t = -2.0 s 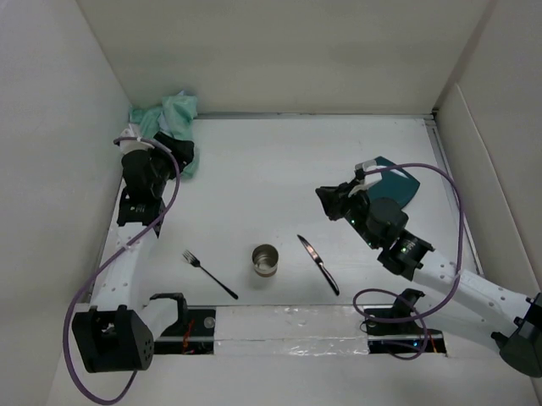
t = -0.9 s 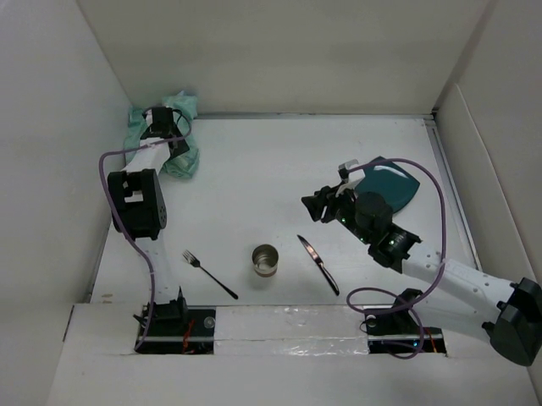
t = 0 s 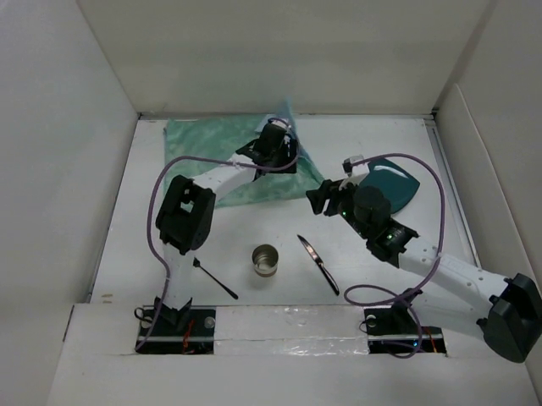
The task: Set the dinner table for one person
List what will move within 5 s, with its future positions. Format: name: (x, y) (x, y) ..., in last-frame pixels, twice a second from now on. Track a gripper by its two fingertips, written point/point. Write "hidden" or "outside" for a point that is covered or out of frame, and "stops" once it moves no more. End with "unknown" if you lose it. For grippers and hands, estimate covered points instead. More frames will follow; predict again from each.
robot's left gripper: (277, 165)/(295, 165) (185, 194)/(195, 183) (177, 224)/(185, 208) (177, 208)/(178, 206) (170, 213)/(182, 190) (173, 219)/(181, 200) (180, 208)/(181, 206) (176, 191)/(176, 189) stops
robot's right gripper: (307, 191)/(322, 187) (324, 189)/(324, 189) (322, 188)/(327, 188) (324, 188)/(330, 188) (324, 191)/(328, 191) (329, 190)/(329, 190) (330, 187)/(342, 189) (330, 191)/(340, 197) (314, 190)/(320, 196) (317, 189)/(322, 195) (324, 194)/(324, 194)

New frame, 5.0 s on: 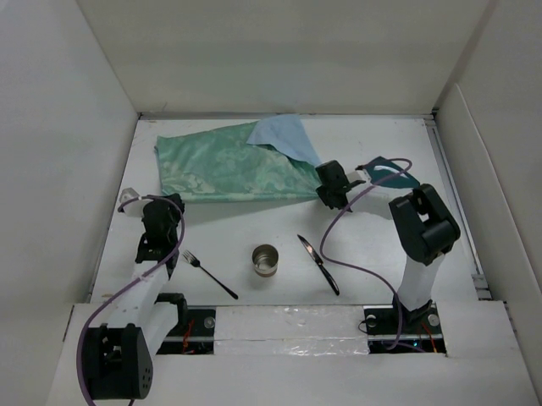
green cloth placemat: (237, 162) (250, 167) (275, 168) (271, 134) (267, 121) (270, 171) (272, 176) (273, 181) (273, 185) stops
robot's left gripper: (174, 195)/(175, 193) (166, 154)/(167, 152) (158, 101)/(159, 99) (176, 88)/(177, 86) (182, 134)/(183, 133) (197, 211)/(198, 210) (192, 213)/(193, 211) (194, 224)/(195, 222) (191, 224)/(197, 217) (198, 212)/(203, 208) (203, 211)/(207, 208)
robot's right gripper: (324, 194)/(324, 194) (344, 150)/(344, 150) (390, 110)/(390, 110) (361, 76)/(361, 76) (356, 127)/(356, 127) (342, 197)/(342, 197) (341, 215)/(341, 215) (347, 218)/(347, 218) (351, 208)/(360, 212) (397, 205)/(403, 217) (389, 208)/(390, 216)

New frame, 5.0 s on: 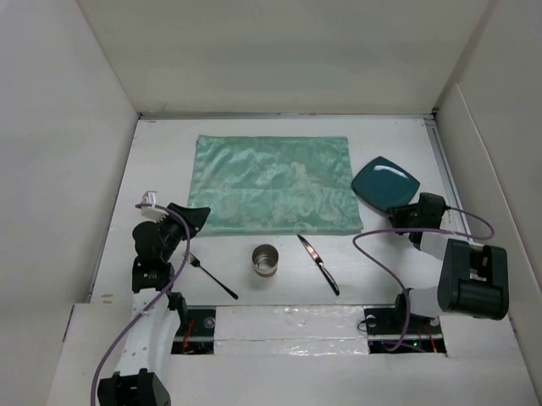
dark teal square plate: (385, 184) (385, 182) (388, 183) (387, 159) (282, 181) (272, 175) (272, 180) (271, 183) stops
robot's left gripper: (203, 211)/(208, 208) (204, 211)/(208, 208) (204, 211)/(208, 209) (205, 203)/(209, 201) (194, 187)/(203, 185) (196, 191)/(204, 189) (197, 192)/(206, 190) (197, 192)/(206, 190) (197, 192)/(205, 190) (196, 197)/(201, 196) (195, 199)/(201, 197)
robot's right gripper: (389, 208)/(390, 216) (392, 209)/(392, 212) (401, 204)/(401, 204) (404, 179)/(404, 179) (312, 184)/(312, 184) (297, 187)/(297, 187) (293, 188)/(293, 190) (293, 194)/(294, 199) (300, 200)/(301, 202) (268, 223)/(280, 218) (276, 254)/(283, 248)

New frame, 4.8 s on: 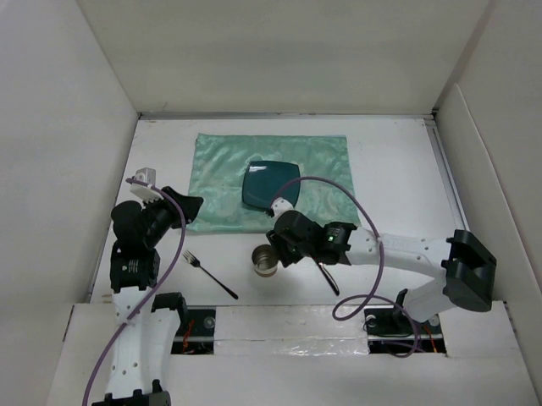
metal cup: (265, 260) (273, 236) (297, 190) (329, 148) (337, 144) stops
table knife: (318, 265) (318, 265) (318, 265) (318, 265) (318, 265) (318, 265) (318, 265) (318, 265) (313, 265) (306, 269) (301, 269)
robot's right gripper: (277, 255)/(287, 248) (274, 253)/(276, 252) (305, 181)/(305, 181) (338, 144)/(338, 144) (347, 141)/(347, 141) (355, 136)/(356, 136) (324, 247)/(324, 247) (322, 282)/(337, 279) (314, 275)/(325, 272) (305, 278)/(310, 277) (301, 275)/(306, 274)

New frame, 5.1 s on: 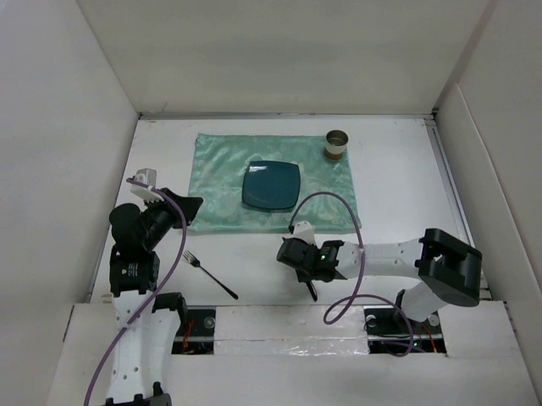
table knife: (301, 269) (306, 277) (315, 242) (320, 186) stops
metal fork: (210, 275) (210, 275) (210, 275) (210, 275) (210, 275) (210, 275) (210, 275) (210, 275) (209, 273) (199, 227) (227, 191)
robot's left gripper: (200, 198)/(202, 197) (200, 198)/(202, 198) (200, 198)/(201, 198) (196, 199)/(202, 198) (192, 198)/(203, 196) (189, 197)/(199, 195) (186, 197)/(195, 194) (165, 194)/(173, 188) (143, 185)/(150, 178) (157, 202)/(164, 196) (160, 202)/(168, 195)
robot's right gripper: (300, 275)/(303, 273) (303, 281)/(305, 280) (311, 273)/(313, 273) (318, 188)/(320, 188) (320, 189)/(321, 189) (315, 186)/(320, 186) (266, 204)/(266, 204) (211, 278)/(217, 271) (208, 271)/(208, 271) (198, 230)/(198, 230) (228, 185)/(228, 185)

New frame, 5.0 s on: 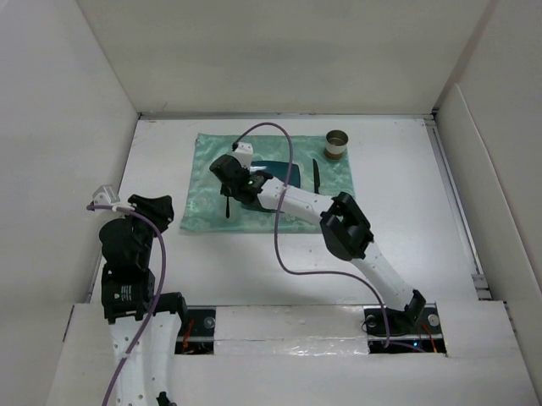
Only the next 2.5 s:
robot's left gripper: (160, 202)/(168, 196) (162, 201)/(169, 196) (161, 202)/(169, 196) (161, 203)/(171, 195) (157, 187)/(170, 180) (150, 178)/(162, 172)
robot's right gripper: (228, 186)/(228, 186) (228, 185)/(228, 185) (227, 188)/(232, 189) (217, 169)/(233, 169) (297, 192)/(323, 181) (406, 190)/(426, 195)

